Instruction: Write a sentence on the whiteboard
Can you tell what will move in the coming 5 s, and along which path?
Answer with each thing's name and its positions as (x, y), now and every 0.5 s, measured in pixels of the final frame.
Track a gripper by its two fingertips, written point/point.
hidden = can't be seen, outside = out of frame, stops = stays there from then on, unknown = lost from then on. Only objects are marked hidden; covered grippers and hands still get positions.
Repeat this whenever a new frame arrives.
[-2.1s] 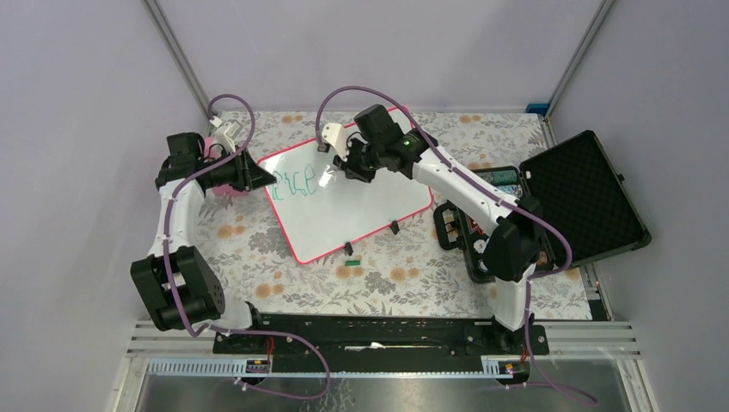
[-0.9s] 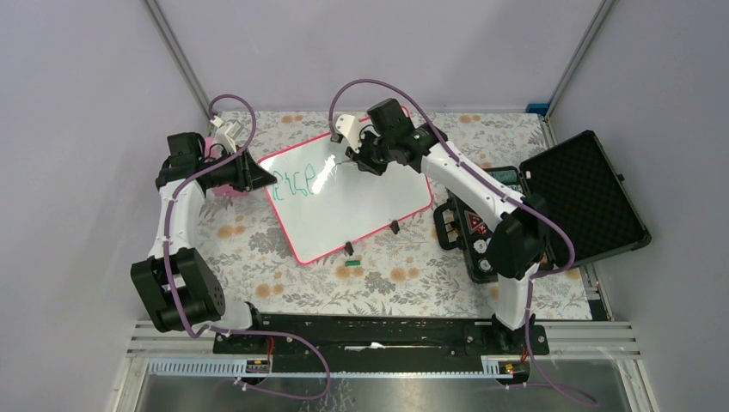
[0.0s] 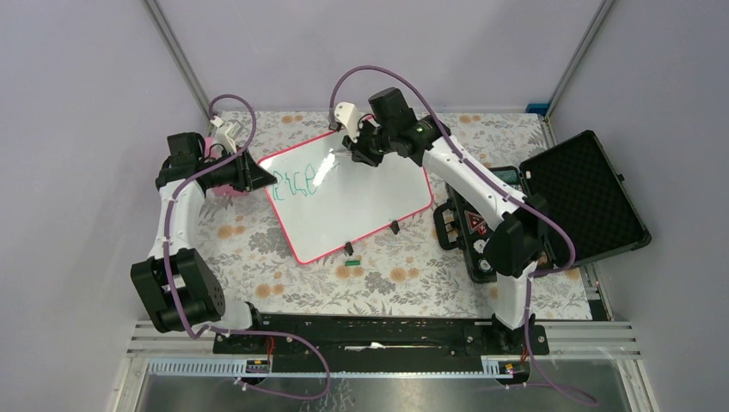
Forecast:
white marker with green tip: (351, 151) (351, 158) (356, 171) (357, 172) (359, 168) (362, 158) (361, 154) (360, 152) (360, 156) (363, 163) (364, 165)
robot's right gripper: (354, 158)/(354, 156) (355, 163)/(355, 161) (360, 176)/(361, 174) (362, 177)/(363, 175) (364, 174)/(365, 172) (367, 164)/(368, 162) (364, 157)/(365, 155) (363, 159)/(364, 158) (364, 160)/(364, 158) (369, 173)/(370, 171) (369, 170)/(370, 169)

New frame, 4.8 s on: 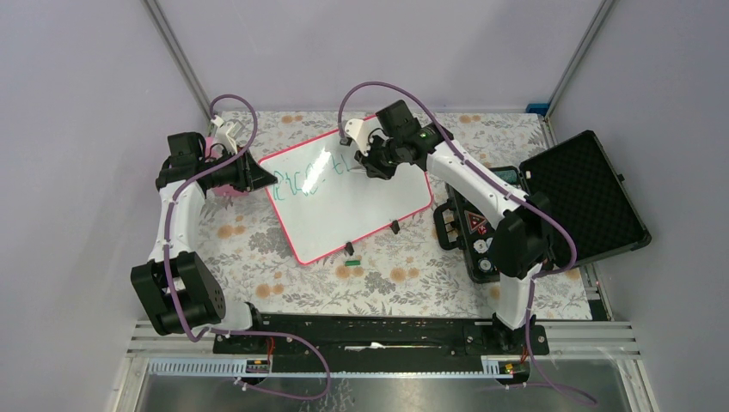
white marker with green tip: (364, 167) (363, 162) (363, 157) (366, 154) (366, 152) (367, 149) (370, 147) (373, 146) (375, 146) (377, 159) (372, 172)
robot's right gripper: (369, 174)/(370, 172) (367, 164)/(368, 162) (369, 163)/(370, 161) (371, 162)/(372, 161) (372, 162)/(373, 160) (371, 156)/(372, 155) (375, 159)/(376, 157) (377, 162)/(378, 160) (380, 153)/(381, 151) (382, 166)/(383, 164) (379, 183)/(380, 182)

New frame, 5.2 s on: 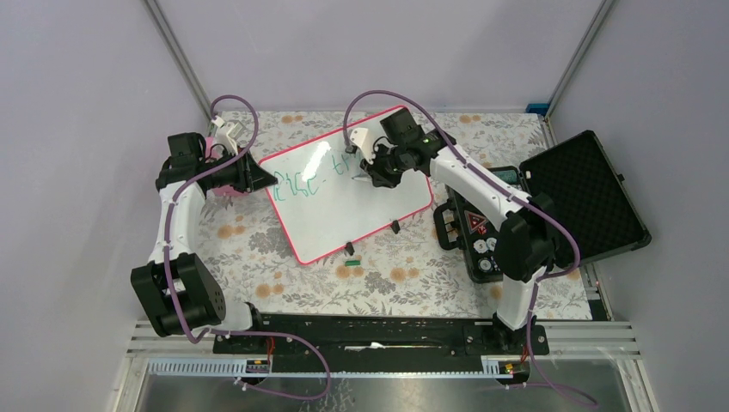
white marker with green tip: (369, 178) (363, 182) (360, 202) (357, 204) (353, 208) (355, 203) (356, 201) (355, 202) stops
robot's right gripper: (374, 184)/(375, 182) (369, 186)/(370, 184) (368, 205)/(368, 203) (362, 208)/(363, 206) (358, 213)/(359, 211) (362, 208)/(363, 206) (363, 208)/(364, 206) (360, 207)/(361, 206) (358, 211)/(358, 209) (361, 217)/(362, 215) (364, 215)/(365, 213)

